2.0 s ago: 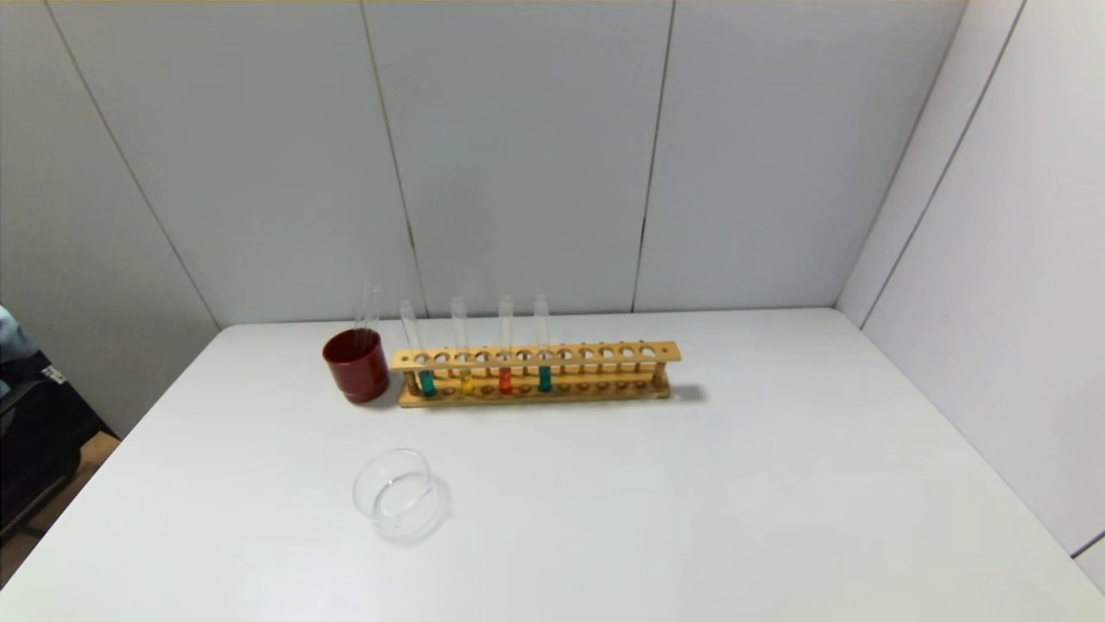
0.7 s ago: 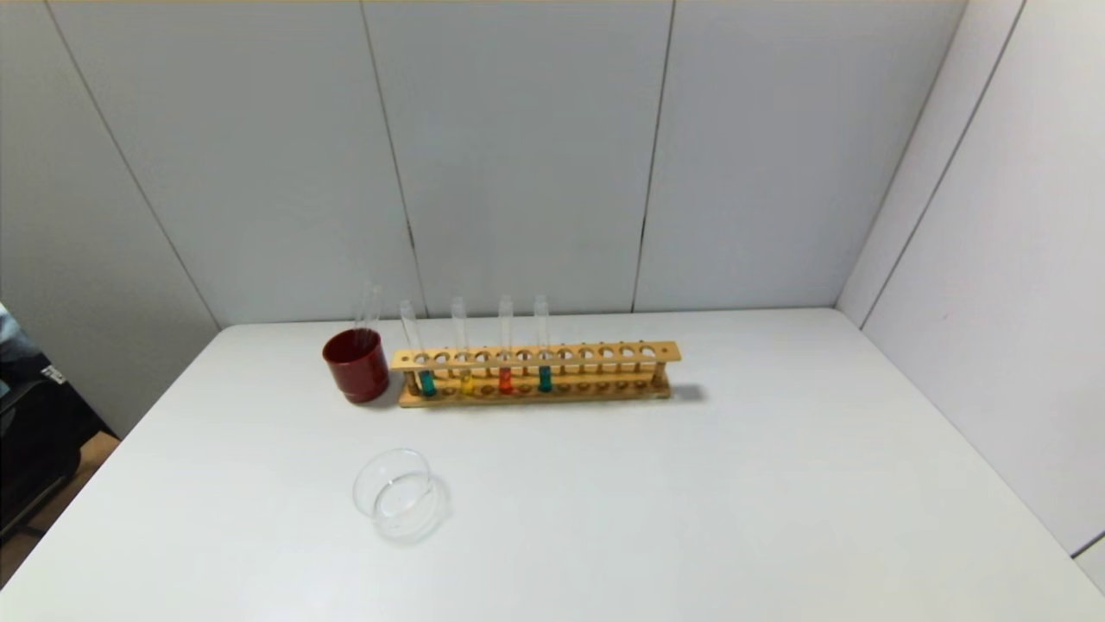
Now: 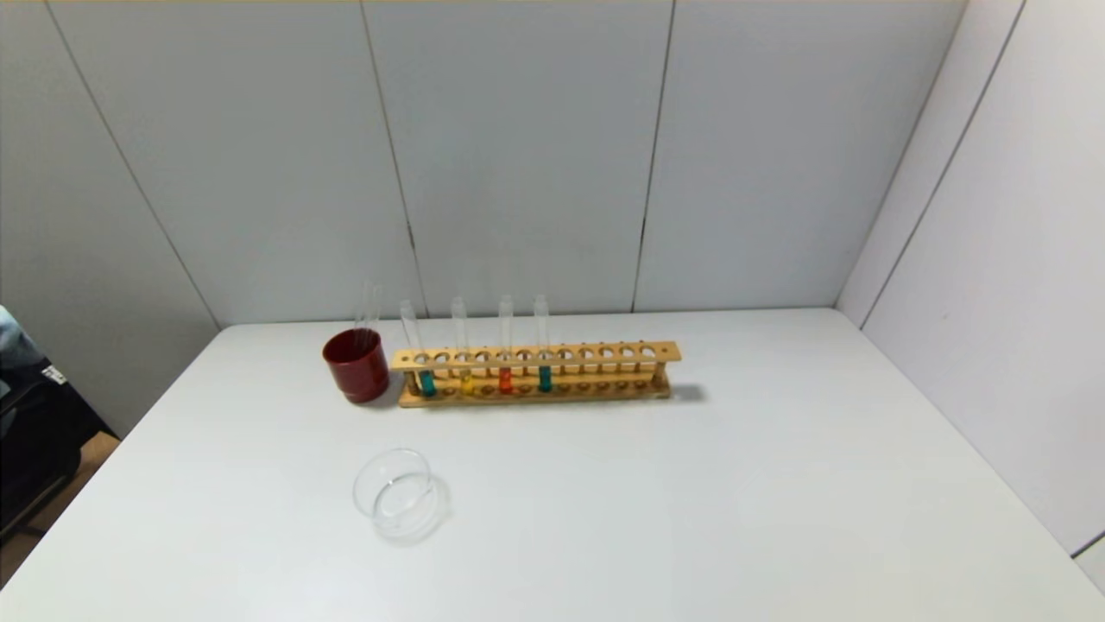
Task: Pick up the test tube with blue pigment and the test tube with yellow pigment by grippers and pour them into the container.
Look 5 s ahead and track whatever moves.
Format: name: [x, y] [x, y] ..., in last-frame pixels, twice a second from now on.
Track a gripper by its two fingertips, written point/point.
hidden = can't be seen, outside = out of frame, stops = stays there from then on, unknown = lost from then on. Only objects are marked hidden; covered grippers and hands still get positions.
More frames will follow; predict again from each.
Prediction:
test tube with blue pigment: [418, 349] [418, 349] [418, 349] [418, 349] [418, 349] [418, 349] [418, 349] [418, 349] [418, 349] [407, 318] [361, 250]
robot's left gripper: outside outside/[118, 325] [216, 315]/[306, 317] [301, 331]/[375, 331] [336, 334]/[404, 334] [364, 330]/[429, 331] [376, 327]/[438, 328] [398, 330]/[441, 331] [415, 332]/[425, 332] [404, 314]/[415, 315] [360, 236]/[372, 236]

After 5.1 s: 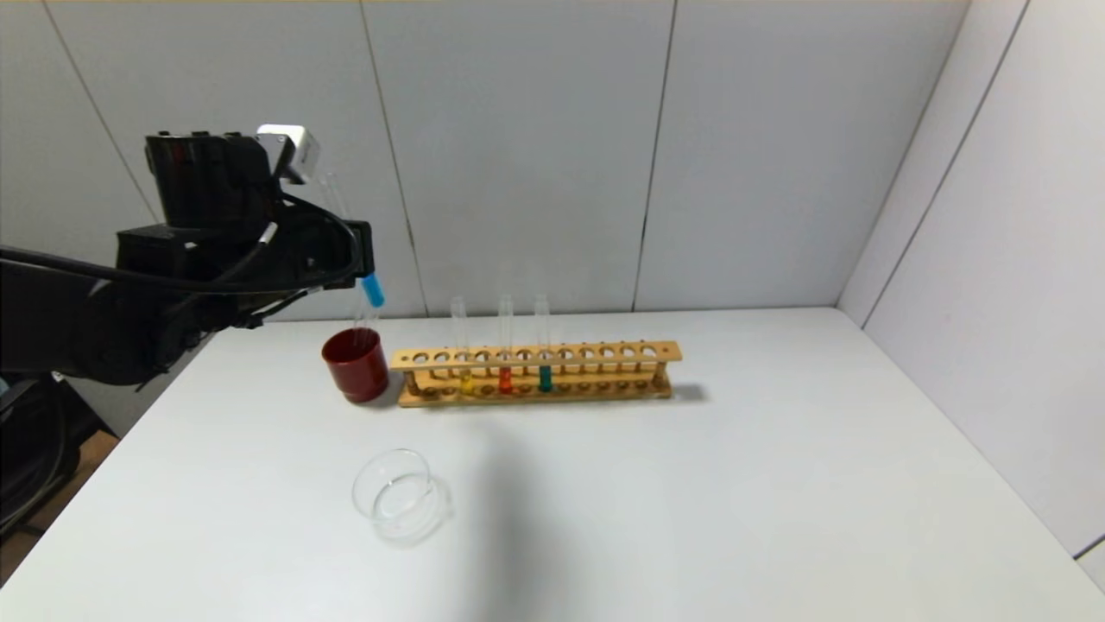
test tube with blue pigment: [354, 240] [279, 255] [209, 337] [218, 357] [243, 372] [266, 373] [265, 390] [272, 401] [292, 398] [309, 388] [322, 381]
robot's left gripper: [352, 226]/[365, 226] [281, 228]/[296, 229] [197, 322]/[215, 326] [217, 328]/[232, 337] [252, 353]/[262, 366] [276, 361]/[282, 375] [275, 387]/[279, 401] [276, 400]/[277, 414] [308, 382]/[309, 395] [321, 378]/[321, 390] [341, 371]/[339, 383]

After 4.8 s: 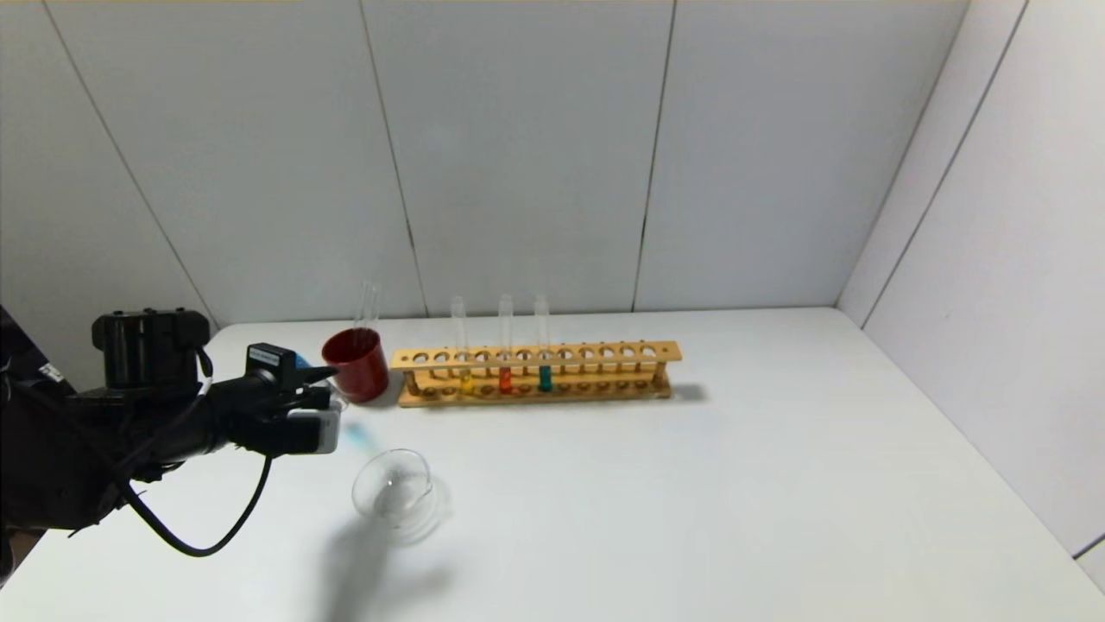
test tube with blue pigment: [319, 382] [327, 379] [333, 377] [334, 383] [347, 394] stops
robot's left gripper: [329, 374]/[328, 386] [345, 371]/[344, 383] [346, 369]/[344, 381] [346, 376]/[343, 387] [358, 389]/[354, 399] [360, 392]/[356, 402] [363, 397]/[359, 407] [364, 406]/[358, 416] [362, 406]/[356, 415] [365, 403]/[359, 412] [367, 397]/[361, 406]

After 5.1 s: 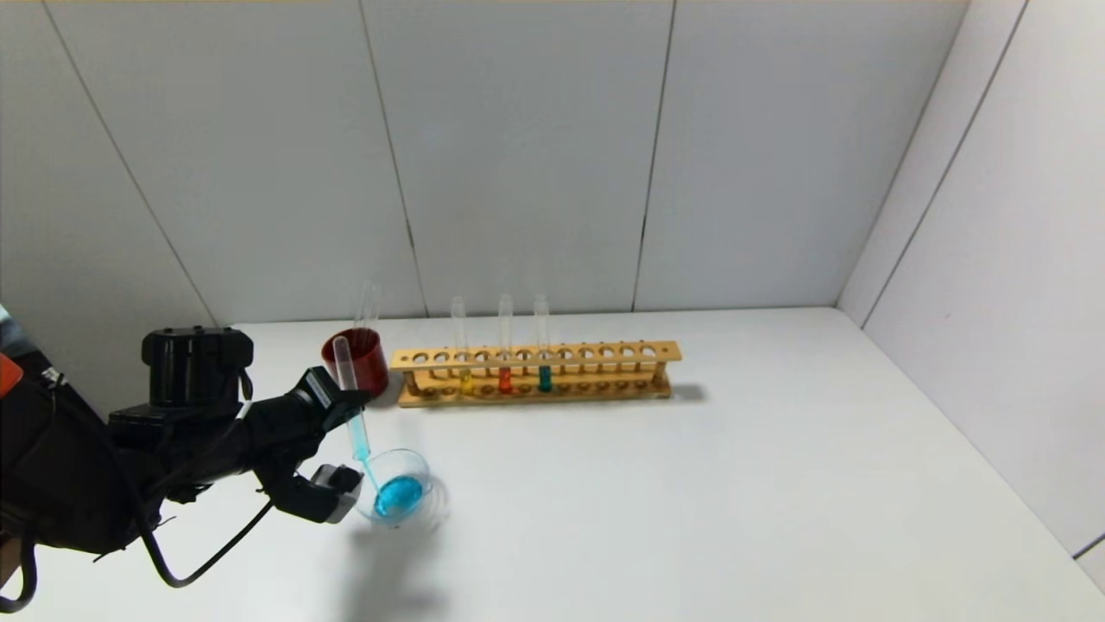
test tube with blue pigment: [352, 399] [357, 393] [355, 384] [352, 371] [350, 359] [336, 351] [314, 344] [299, 314] [285, 265] [290, 260] [305, 276]
robot's left gripper: [366, 395]/[360, 404] [373, 389]/[366, 397] [371, 382]/[363, 389] [368, 370]/[360, 377] [366, 358]/[358, 364] [359, 349]/[351, 355] [318, 331]/[314, 343] [318, 287]/[325, 300] [299, 235]/[313, 240] [286, 241]/[299, 241] [296, 261]/[308, 260]

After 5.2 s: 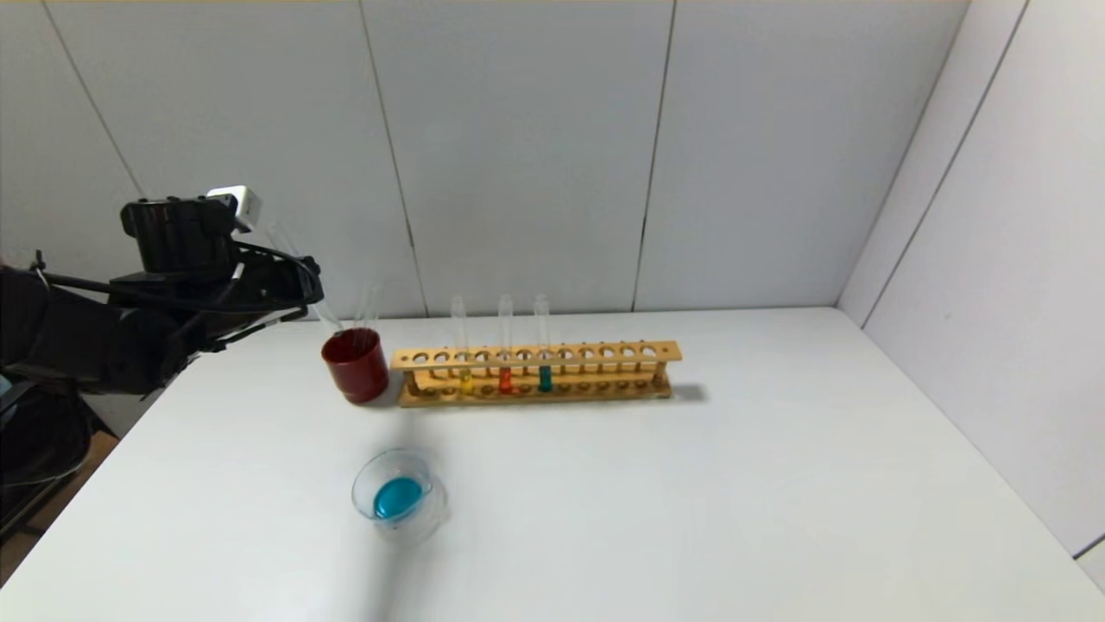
test tube with blue pigment: [311, 282] [312, 296] [318, 302] [325, 308] [341, 321] [360, 336] stops
robot's left gripper: [301, 265]/[312, 263] [304, 281]/[315, 279] [313, 283]/[323, 281] [318, 286]/[328, 285] [305, 292]/[348, 286] [276, 264]/[344, 254] [241, 292]/[324, 283] [287, 350]/[371, 346] [345, 330]/[423, 330] [384, 331]/[459, 335] [418, 317]/[486, 321]

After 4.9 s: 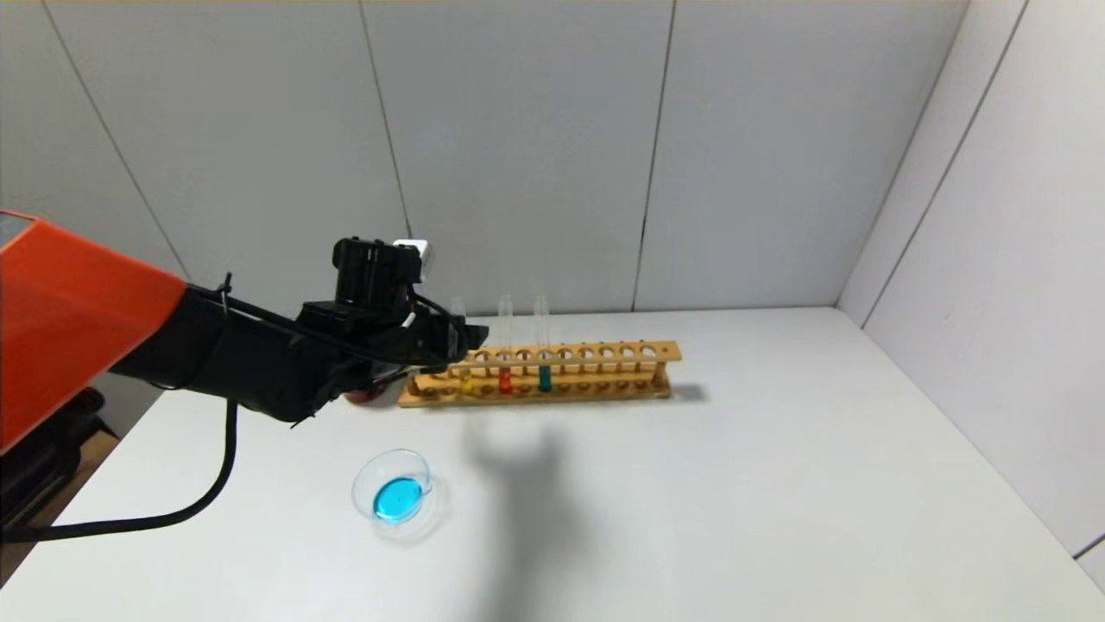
test tube with yellow pigment: [463, 346] [463, 346] [463, 346] [463, 346] [458, 326] [438, 277] [399, 261] [341, 290] [295, 331] [285, 351] [288, 373]
robot's left gripper: [415, 318]/[484, 322] [422, 315]/[487, 317] [437, 318]/[479, 320] [459, 322]/[469, 323] [457, 306]/[468, 306] [436, 248]/[448, 250] [409, 212]/[423, 213] [344, 258]/[359, 262] [299, 306]/[311, 316] [306, 324]/[314, 337] [299, 374]/[304, 388]

